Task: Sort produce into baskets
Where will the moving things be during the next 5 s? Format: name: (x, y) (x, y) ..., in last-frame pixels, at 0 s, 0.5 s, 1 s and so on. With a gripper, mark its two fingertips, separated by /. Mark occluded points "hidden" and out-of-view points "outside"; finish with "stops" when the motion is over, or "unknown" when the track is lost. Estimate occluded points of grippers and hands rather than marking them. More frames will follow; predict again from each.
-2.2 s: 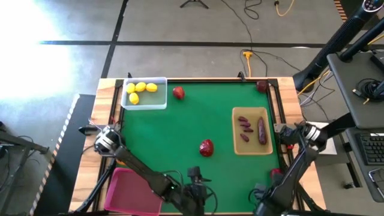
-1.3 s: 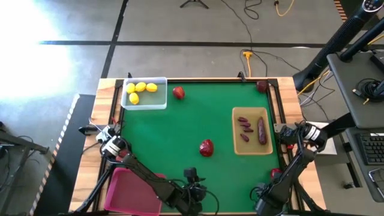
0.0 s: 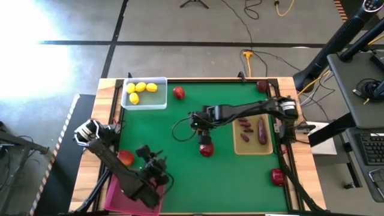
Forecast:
robot's left gripper: (163, 150)/(166, 155) (162, 136)/(163, 137) (172, 126)/(176, 133) (180, 124)/(187, 135) (182, 127)/(190, 133) (179, 116)/(184, 122) (146, 91)/(153, 95) (142, 95)/(150, 98) (139, 95)/(148, 97) (145, 91)/(154, 95) (186, 125)/(189, 136)
robot's right gripper: (199, 132)/(200, 125) (193, 132)/(193, 123) (200, 130)/(201, 117) (217, 142)/(219, 128) (224, 152)/(227, 138) (226, 155)/(229, 141) (222, 168)/(225, 154) (223, 169)/(226, 155) (224, 173)/(227, 160) (226, 176)/(228, 162) (225, 174)/(225, 159)

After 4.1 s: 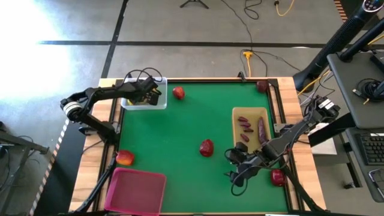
dark red apple: (206, 148) (206, 148) (206, 148) (206, 148) (206, 147) (205, 147) (200, 151) (192, 158) (160, 179) (153, 188) (152, 193)
robot's left gripper: (138, 95)/(148, 97) (154, 93)/(163, 97) (190, 130)/(193, 141) (198, 141)/(200, 153) (195, 143)/(198, 155) (197, 142)/(202, 154) (206, 141)/(211, 153) (196, 147)/(199, 161) (150, 176)/(152, 193) (147, 176)/(148, 191) (150, 176)/(152, 192)
robot's right gripper: (225, 174)/(227, 160) (226, 176)/(227, 162) (224, 173)/(224, 158) (215, 147)/(219, 134) (211, 150)/(215, 137) (202, 151)/(206, 138) (205, 151)/(208, 138) (217, 146)/(221, 131) (218, 155)/(224, 141) (223, 183)/(228, 169) (233, 184)/(240, 172)

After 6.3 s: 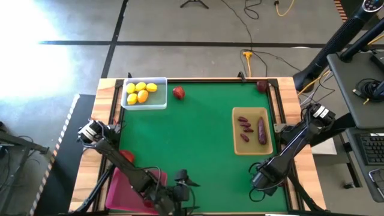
dark red apple: hidden hidden (255, 177) (246, 180) (239, 182) hidden hidden (202, 155) (202, 155) (205, 154) (209, 158)
robot's left gripper: (200, 188)/(199, 207) (202, 187)/(201, 206) (202, 188)/(200, 207) (200, 189)/(199, 207) (204, 183)/(202, 201) (190, 181)/(190, 196) (182, 161)/(185, 176) (190, 158)/(194, 173) (194, 149)/(199, 163) (199, 146)/(201, 161) (211, 150)/(212, 165)
robot's right gripper: (278, 188)/(286, 176) (260, 199)/(268, 187) (250, 189)/(260, 179) (251, 189)/(259, 181) (224, 181)/(229, 170) (206, 169)/(210, 157) (198, 163)/(201, 149) (206, 164)/(208, 149) (216, 175)/(218, 159) (227, 186)/(231, 169) (228, 189)/(232, 171)

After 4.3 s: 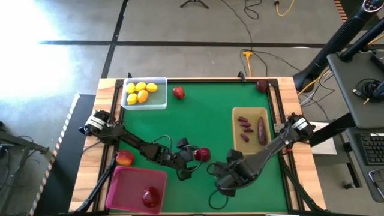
dark red apple: (202, 155) (207, 155) (211, 159) (198, 165) (170, 175) (153, 179) (150, 179) stops
robot's left gripper: (198, 149)/(200, 165) (205, 149)/(206, 163) (216, 152)/(217, 166) (214, 157)/(215, 170) (160, 173)/(160, 186) (157, 174)/(158, 189) (138, 152)/(140, 168) (121, 148)/(121, 163) (130, 148)/(128, 163) (129, 148)/(127, 162) (137, 150)/(135, 163)
robot's right gripper: (225, 182)/(228, 165) (228, 190)/(232, 173) (230, 187)/(232, 169) (231, 186)/(231, 169) (221, 185)/(221, 167) (213, 190)/(216, 173) (213, 196)/(218, 179) (213, 195)/(217, 178) (212, 194)/(217, 176) (211, 192)/(215, 175) (208, 188)/(211, 170)

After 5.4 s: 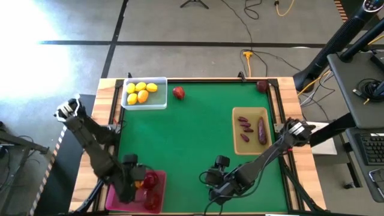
orange-yellow mango: (142, 97) (142, 97) (142, 97) (142, 97) (142, 97) (142, 97) (142, 97) (142, 97) (145, 99) (156, 101) (160, 101)
red apple: (178, 92) (178, 92) (178, 92) (178, 92) (178, 92) (178, 93) (179, 94) (179, 94) (182, 95) (184, 95) (191, 96)
translucent white basket: (144, 93) (144, 93) (144, 93) (144, 93) (144, 93) (144, 93) (144, 94) (144, 94) (143, 98) (142, 103) (142, 104)
yellow lemon: (131, 88) (131, 88) (131, 88) (131, 88) hidden hidden hidden hidden (125, 93) (128, 103) hidden
yellow lemon: (140, 87) (140, 87) (140, 87) (140, 87) hidden hidden (140, 87) (140, 87) (138, 91) (139, 96) (141, 97)
yellow lemon: (132, 99) (132, 99) (132, 99) (132, 99) (132, 99) (132, 99) (132, 100) (132, 100) (134, 103) (146, 105) (150, 106)
robot's left gripper: (139, 173)/(138, 188) (137, 169)/(137, 185) (149, 163)/(150, 180) (176, 106)/(182, 119) (176, 85)/(188, 89) (176, 80)/(189, 79) (173, 90)/(185, 85) (172, 91)/(183, 86) (176, 95)/(187, 89) (178, 93)/(189, 88) (185, 95)/(196, 94)
robot's right gripper: (208, 186)/(211, 169) (208, 189)/(211, 172) (209, 198)/(210, 179) (215, 188)/(216, 170) (233, 161)/(233, 146) (242, 135)/(242, 118) (247, 123)/(246, 106) (244, 109)/(246, 92) (237, 105)/(239, 88) stops

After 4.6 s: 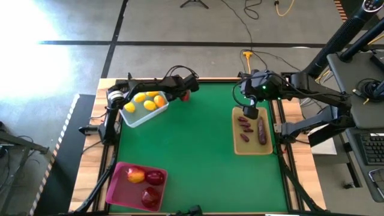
red apple: (185, 95) (193, 97) hidden (170, 148) (138, 178) (130, 189) (126, 190) (124, 192) stops
translucent white basket: (142, 104) (142, 104) (142, 104) (142, 104) (142, 104) (142, 104) (142, 104) (142, 104) (142, 104) (145, 102) (149, 100)
yellow lemon: (129, 107) hidden (129, 107) (129, 107) (129, 107) (129, 107) (129, 107) (129, 107) (129, 107) (133, 105) (137, 102)
robot's left gripper: (178, 93)/(190, 88) (187, 95)/(197, 95) (188, 100)/(198, 103) (175, 145)/(183, 154) (134, 175)/(142, 184) (126, 188)/(135, 198) (135, 174)/(146, 184) (148, 115)/(157, 123) (142, 83)/(152, 87) (157, 79)/(166, 85) (173, 81)/(183, 87)
robot's right gripper: (237, 105)/(240, 88) (238, 107)/(241, 90) (253, 111)/(252, 93) (262, 115)/(260, 97) (260, 114)/(258, 96) (246, 109)/(245, 90) (238, 111)/(236, 93) (240, 112)/(239, 94) (237, 110)/(240, 96) (234, 111)/(238, 98) (235, 113)/(237, 99)

